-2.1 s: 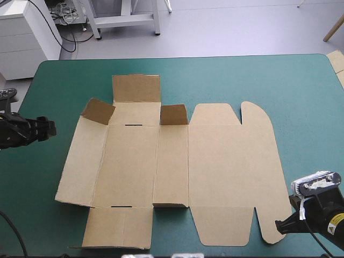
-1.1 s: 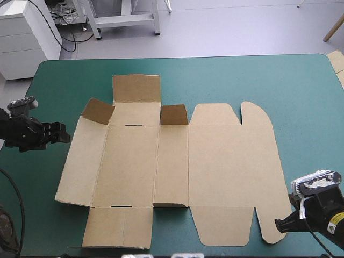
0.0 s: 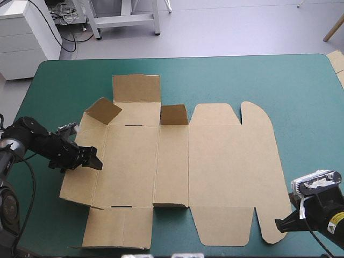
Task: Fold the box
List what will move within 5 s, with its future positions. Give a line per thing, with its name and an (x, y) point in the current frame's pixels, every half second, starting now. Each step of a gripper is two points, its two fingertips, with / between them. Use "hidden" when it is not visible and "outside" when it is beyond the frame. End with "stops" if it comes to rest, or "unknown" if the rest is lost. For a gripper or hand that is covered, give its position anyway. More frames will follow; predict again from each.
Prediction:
brown cardboard box: (174, 167) (176, 167) (175, 165) (175, 164) (171, 171) (170, 175) (173, 174) (174, 176) (176, 179) (178, 182) (180, 184)
left gripper: (102, 167)/(83, 166) (94, 170)/(89, 169) (103, 146)/(100, 144) (113, 121)/(111, 118) (131, 111)/(130, 107) (142, 104)/(142, 100) (145, 102)/(145, 97) (147, 107)/(147, 103) (149, 116)/(149, 111) (151, 119)/(151, 115) (152, 121)/(152, 117)
right gripper: (277, 224)/(290, 197) (277, 224)/(290, 197) (277, 224)/(290, 197) (277, 224)/(290, 197) (277, 223)/(290, 197) (277, 223)/(290, 197) (277, 223)/(290, 197) (277, 222)/(290, 196) (276, 217)/(285, 193) (273, 206)/(273, 184) (263, 173)/(260, 155)

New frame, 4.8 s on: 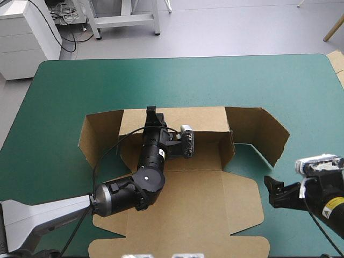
brown cardboard box: (180, 184) (180, 184) (180, 184) (178, 184) (174, 184) stops
right gripper: (271, 199)/(266, 179) (252, 136)/(251, 120) (239, 99)/(241, 85) (237, 109)/(240, 97) (244, 132)/(242, 121) (230, 149)/(228, 143) (221, 159)/(218, 152) (215, 158)/(211, 152) (207, 157)/(204, 149) (204, 151)/(201, 143) (207, 149)/(206, 141)

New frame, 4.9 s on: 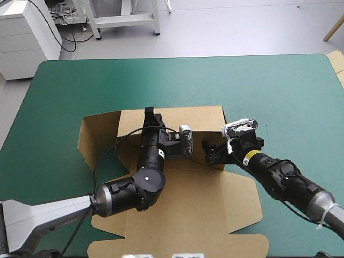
brown cardboard box: (172, 184) (172, 184) (172, 184) (186, 159) (190, 153) (191, 155) (192, 157) (191, 163) (191, 168) (192, 172) (194, 176)
left gripper: (150, 121)/(150, 117) (151, 121)/(151, 117) (146, 128)/(145, 114) (148, 133)/(147, 119) (155, 143)/(153, 125) (144, 134)/(147, 120) (110, 111)/(119, 107) (88, 119)/(91, 111) (66, 127)/(64, 115) (60, 129)/(56, 116) (60, 129)/(56, 115)
right gripper: (206, 149)/(203, 142) (214, 145)/(218, 140) (213, 143)/(217, 138) (223, 114)/(228, 111) (226, 107)/(232, 104) (226, 108)/(232, 106) (227, 109)/(232, 107) (227, 112)/(233, 110) (228, 114)/(234, 113) (228, 116)/(234, 116) (228, 118)/(233, 118)

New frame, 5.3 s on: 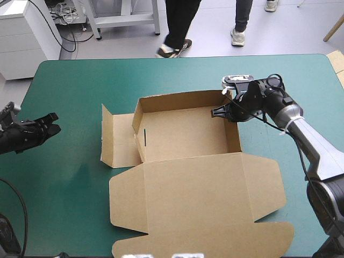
brown cardboard box: (196, 178) (194, 178) (194, 177) (194, 177) (194, 177) (194, 177) (193, 173) (191, 160) (188, 147) (177, 142) (167, 141)
left gripper: (60, 128)/(56, 115) (60, 128)/(56, 115) (60, 129)/(56, 115) (60, 129)/(56, 116) (60, 129)/(56, 116) (60, 129)/(56, 115) (60, 129)/(56, 115) (60, 130)/(57, 117) (60, 131)/(57, 118) (60, 131)/(57, 119) (65, 129)/(62, 120)
right gripper: (227, 120)/(233, 120) (219, 117)/(238, 114) (231, 107)/(238, 102) (228, 113)/(252, 107) (220, 126)/(252, 123) (218, 131)/(249, 128) (219, 125)/(245, 123) (227, 110)/(243, 108) (235, 94)/(240, 93) (240, 91)/(246, 90) (241, 90)/(247, 89)

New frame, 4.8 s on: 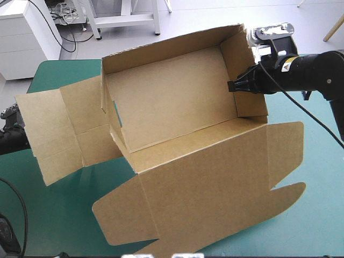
brown cardboard box: (169, 140) (164, 142) (175, 137) (182, 135) (182, 135) (175, 136) (170, 135) (176, 145) (181, 154) (185, 162) (185, 168)
left gripper: (60, 131)/(57, 119) (74, 125)/(73, 119) (101, 111)/(100, 107) (112, 99)/(110, 95) (110, 94)/(108, 89) (121, 105)/(119, 96) (115, 108)/(110, 92) (123, 110)/(115, 100) (130, 113)/(120, 107) (136, 117)/(125, 115) (138, 122)/(131, 121)
right gripper: (244, 90)/(250, 89) (234, 89)/(240, 88) (226, 83)/(232, 83) (228, 82)/(234, 81) (225, 82)/(231, 82) (207, 84)/(213, 83) (204, 85)/(210, 84) (210, 93)/(216, 92) (216, 100)/(221, 99) (221, 107)/(226, 107) (221, 115)/(225, 114)

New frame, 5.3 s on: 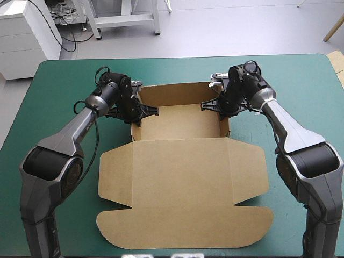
brown cardboard box: (184, 170) (183, 171) (183, 171) (183, 171) (183, 171) (183, 172) (185, 169) (207, 149) (254, 135) (295, 138) (304, 139)
left gripper: (139, 125)/(134, 125) (144, 123)/(129, 123) (142, 100)/(127, 97) (112, 81)/(111, 59) (70, 129)/(61, 99) (70, 188)/(63, 156) (73, 198)/(64, 168) (73, 198)/(65, 168) (73, 199)/(66, 168) stops
right gripper: (220, 119)/(225, 118) (210, 119)/(238, 118) (210, 106)/(240, 105) (219, 104)/(249, 102) (213, 118)/(243, 117) (208, 122)/(233, 121) (219, 121)/(226, 120) (239, 99)/(244, 98) outside outside outside

